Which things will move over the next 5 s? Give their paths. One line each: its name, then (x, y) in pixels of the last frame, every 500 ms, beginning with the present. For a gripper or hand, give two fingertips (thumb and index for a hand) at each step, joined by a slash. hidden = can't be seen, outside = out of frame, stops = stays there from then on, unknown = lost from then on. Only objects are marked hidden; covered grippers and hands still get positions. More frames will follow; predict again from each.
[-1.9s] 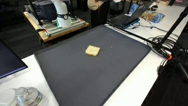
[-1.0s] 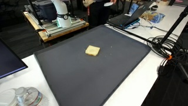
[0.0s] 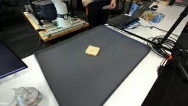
white dough scraper: (107, 7) (104, 4) (102, 2) hidden hidden hidden hidden hidden (108, 0) (108, 4) (109, 11)
hand on the right: (110, 6)/(109, 9) (108, 7)/(105, 9) (105, 6)/(103, 9) outside outside outside (109, 4)/(106, 6) (108, 10)/(108, 12) outside outside outside

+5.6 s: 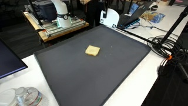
white dough scraper: (110, 19) (106, 26) (103, 32) (103, 32) (103, 32) (104, 32) (105, 33) (107, 37) (109, 39) (110, 38) (110, 37)
gripper: (104, 18)/(105, 18) (98, 30)/(98, 30) (99, 30)/(99, 30) (99, 30)/(99, 30) (99, 30)/(99, 30) (99, 30)/(99, 30) (101, 31)/(101, 31) (103, 36)/(104, 36) (104, 38)/(104, 37) (107, 36)/(107, 35) (108, 35)/(108, 35)

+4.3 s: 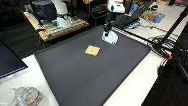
white dough scraper: (110, 38) (110, 37) (110, 37) (110, 37) (109, 38) (103, 42) (98, 44) (96, 45) (90, 42) (86, 41) (84, 42)
gripper: (106, 36)/(106, 36) (108, 35)/(108, 35) (107, 36)/(107, 35) (106, 34)/(106, 34) (105, 36)/(105, 35) (98, 40)/(99, 40) (92, 42)/(92, 42) (90, 43)/(91, 42) (86, 42)/(86, 42) (83, 39)/(83, 39) (83, 40)/(83, 40)

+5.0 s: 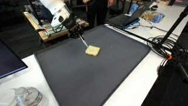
white dough scraper: (84, 42) (83, 41) (86, 38) (93, 35) (88, 30) (93, 25) (99, 24) (99, 30) (102, 33) (101, 35) (96, 37)
gripper: (83, 40)/(83, 40) (82, 40)/(82, 39) (84, 37)/(85, 36) (90, 35)/(91, 34) (85, 33)/(85, 33) (94, 19)/(94, 19) (96, 23)/(97, 23) (96, 29)/(96, 29) (99, 32)/(99, 32) (98, 33)/(99, 33) (93, 36)/(93, 36)

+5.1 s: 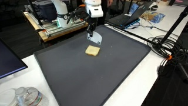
white dough scraper: (95, 38) (93, 39) (93, 40) (94, 44) (94, 45) (94, 46) stops
gripper: (91, 37)/(91, 36) (89, 39)/(89, 39) (89, 39)/(89, 39) (91, 43)/(91, 43) (90, 44)/(91, 44) (91, 45)/(91, 45) (90, 45)/(91, 45) stops

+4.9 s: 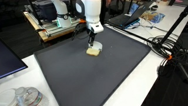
white dough scraper: (95, 46) (95, 47) (95, 46) (95, 45) (95, 44) (95, 45) (95, 44) (96, 39) (98, 36) (101, 34) (108, 32)
gripper: (92, 46)/(92, 46) (91, 46)/(91, 46) (91, 45)/(91, 45) (91, 44)/(91, 44) (91, 43)/(91, 42) (90, 45)/(90, 44) (91, 44)/(91, 44) (92, 39)/(92, 38) (94, 35)/(95, 35) (97, 33)/(97, 33) (104, 32)/(104, 32)

